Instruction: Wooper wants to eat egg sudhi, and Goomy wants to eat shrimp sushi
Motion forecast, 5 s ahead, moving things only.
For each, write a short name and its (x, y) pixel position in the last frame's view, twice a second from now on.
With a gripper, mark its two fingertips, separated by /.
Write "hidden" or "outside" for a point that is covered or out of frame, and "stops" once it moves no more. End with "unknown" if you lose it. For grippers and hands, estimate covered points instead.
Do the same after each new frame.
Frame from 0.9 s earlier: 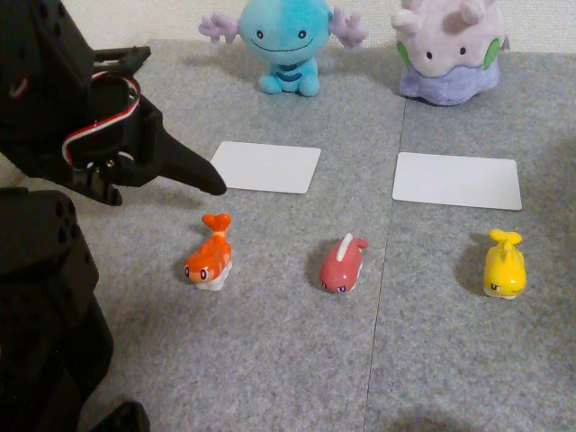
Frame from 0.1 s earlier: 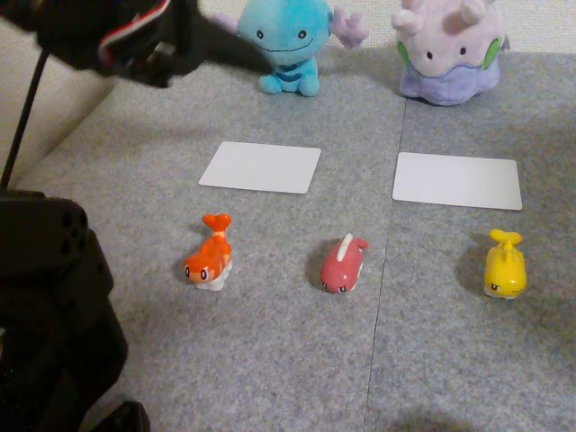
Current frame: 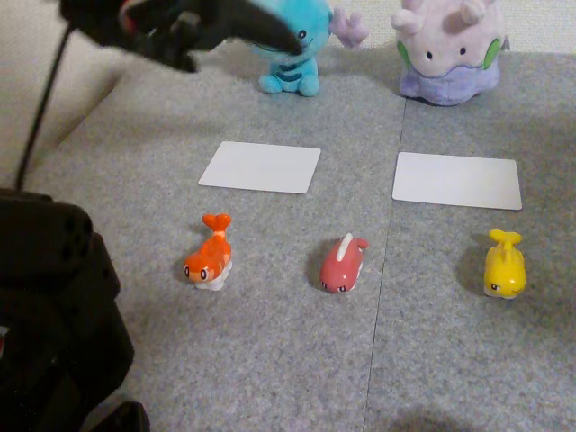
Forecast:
yellow fish sushi figure: (505, 266) (505, 266) (505, 266) (505, 266) (486, 264) (417, 195) (235, 90) (255, 134) (268, 160) stops
gripper: (209, 83)/(278, 76) (390, 168)/(480, 163) (468, 288)/(557, 304) (461, 303)/(506, 313) (470, 292)/(478, 294) (409, 225)/(416, 226) (238, 113)/(244, 113) (270, 183)/(275, 184) (266, 186)/(317, 188) (213, 81)/(298, 75) (164, 155)/(260, 144)

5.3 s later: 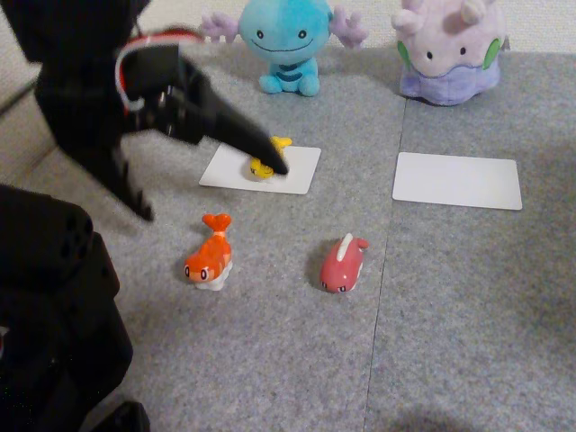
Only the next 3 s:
orange fish sushi figure: (210, 255) (210, 255) (210, 255) (214, 234) (241, 129) (408, 87) (462, 146)
gripper: (162, 223)/(256, 207) (185, 300)/(268, 285) (189, 299)/(223, 294) (210, 295)/(218, 294) (246, 164)/(254, 162) (443, 129)/(452, 128) (462, 197)/(469, 197)

